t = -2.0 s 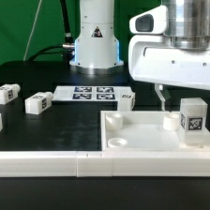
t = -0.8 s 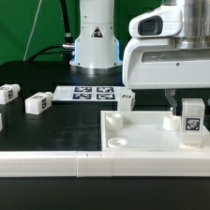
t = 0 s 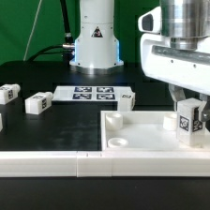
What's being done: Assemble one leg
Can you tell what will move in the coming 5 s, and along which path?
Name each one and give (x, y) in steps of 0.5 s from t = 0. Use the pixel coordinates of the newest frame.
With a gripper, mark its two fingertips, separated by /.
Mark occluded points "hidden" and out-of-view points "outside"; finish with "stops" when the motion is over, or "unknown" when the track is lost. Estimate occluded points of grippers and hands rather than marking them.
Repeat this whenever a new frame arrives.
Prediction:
gripper: (185, 113)/(199, 118) (188, 112)/(195, 119) (186, 110)/(198, 123) (179, 110)/outside (174, 113)/outside (170, 116)/outside (181, 117)/(201, 117) (180, 116)/(199, 119) (182, 115)/(193, 121) (186, 115)/(189, 122) (184, 112)/(195, 126)

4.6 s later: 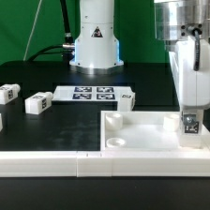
gripper: (186, 114)/(189, 123) (183, 111)/(199, 125) (176, 113)/outside (173, 116)/outside (171, 118)/(208, 118) (180, 118)/(200, 119) (182, 117)/(198, 122) (186, 115)/(193, 123) (188, 115)/(192, 123) (183, 112)/(201, 127) (177, 112)/outside

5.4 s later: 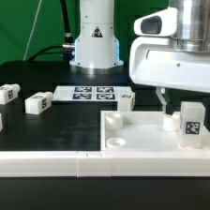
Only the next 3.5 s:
gripper: (173, 115)/outside (169, 118)/outside (181, 118)/(201, 119) (181, 116)/(198, 121) (185, 115)/(192, 122) (190, 114)/(190, 121) (188, 114)/(187, 121) (188, 110)/(188, 126)

